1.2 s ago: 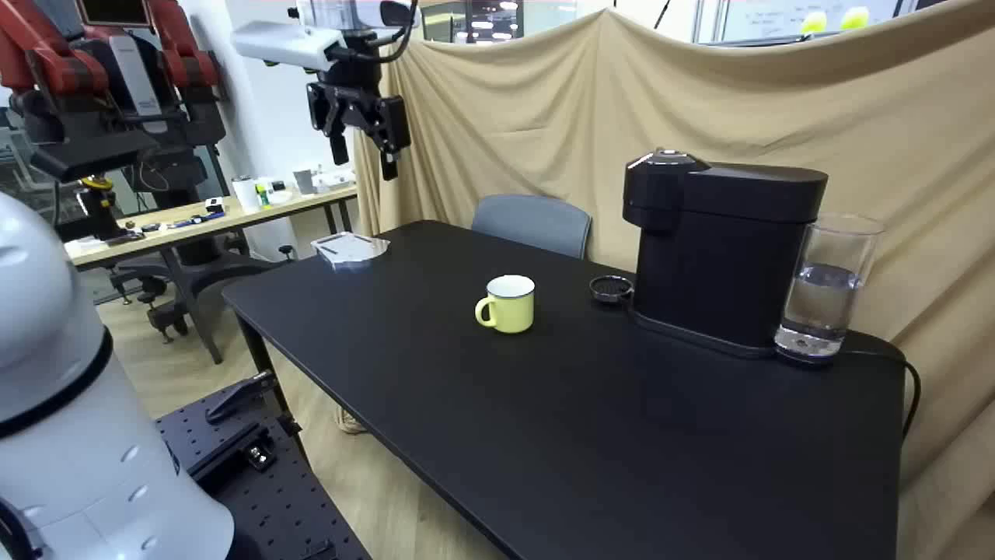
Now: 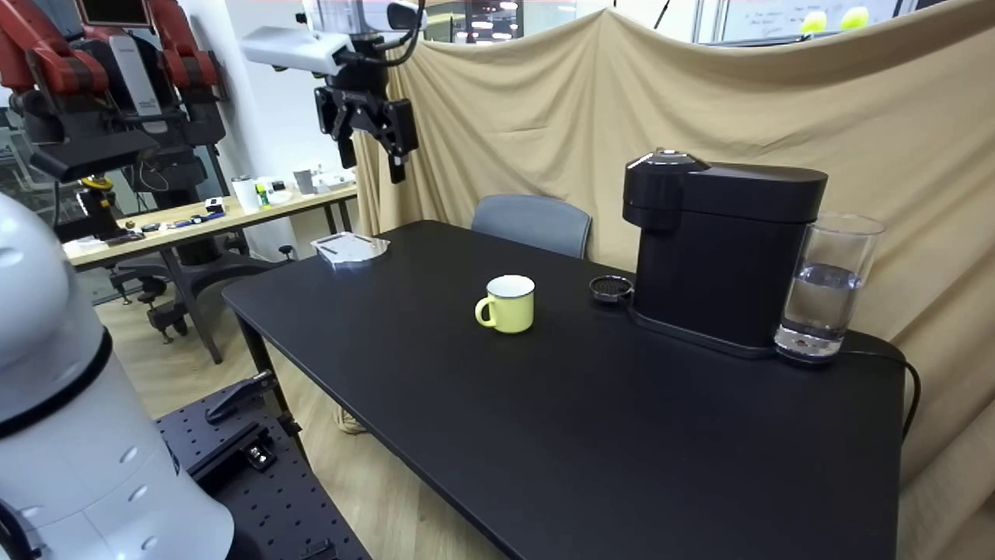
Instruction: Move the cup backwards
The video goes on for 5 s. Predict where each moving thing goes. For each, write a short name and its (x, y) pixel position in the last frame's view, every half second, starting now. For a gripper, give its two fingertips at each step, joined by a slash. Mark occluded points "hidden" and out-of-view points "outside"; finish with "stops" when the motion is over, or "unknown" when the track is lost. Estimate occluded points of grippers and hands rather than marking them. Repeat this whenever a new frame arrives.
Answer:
yellow mug: (508, 305) (508, 305) (508, 305) (508, 305) (508, 305) (509, 305) (510, 305) (513, 303) (513, 301) (492, 306) (470, 314)
black two-finger gripper: (348, 166)/(398, 182) (430, 210)/(481, 220) (461, 252)/(510, 260) (462, 259)/(510, 267) (465, 270)/(511, 278) (475, 277)/(510, 283) (484, 284)/(508, 288) (491, 288)/(504, 290) (488, 290)/(495, 290) (465, 294)/(473, 294) (443, 305)/(451, 305)

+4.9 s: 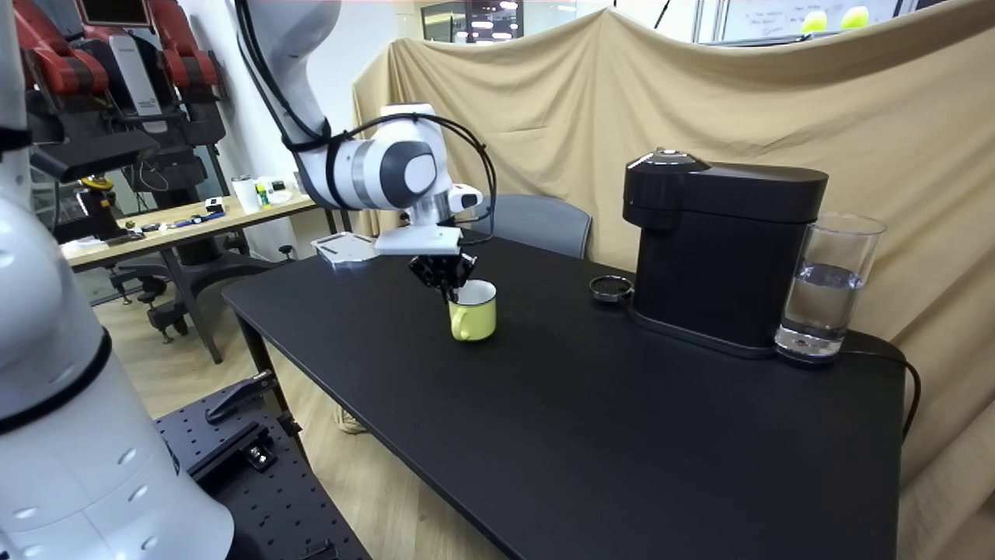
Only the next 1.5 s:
black two-finger gripper: (446, 302)/(454, 302) (435, 312)/(447, 312) (422, 314)/(452, 315) (414, 308)/(457, 313)

